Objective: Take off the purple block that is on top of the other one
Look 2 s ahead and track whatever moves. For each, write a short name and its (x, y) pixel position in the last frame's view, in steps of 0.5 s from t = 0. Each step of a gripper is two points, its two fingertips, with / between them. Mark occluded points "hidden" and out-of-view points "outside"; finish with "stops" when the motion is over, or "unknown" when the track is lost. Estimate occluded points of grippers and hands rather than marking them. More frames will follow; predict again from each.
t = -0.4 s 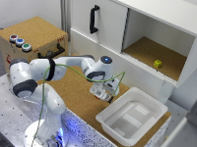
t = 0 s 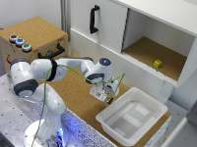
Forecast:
gripper: (108, 94)/(102, 90) (106, 94)/(106, 93) (104, 90)/(104, 90) (98, 85)/(98, 85) (96, 78)/(96, 78)

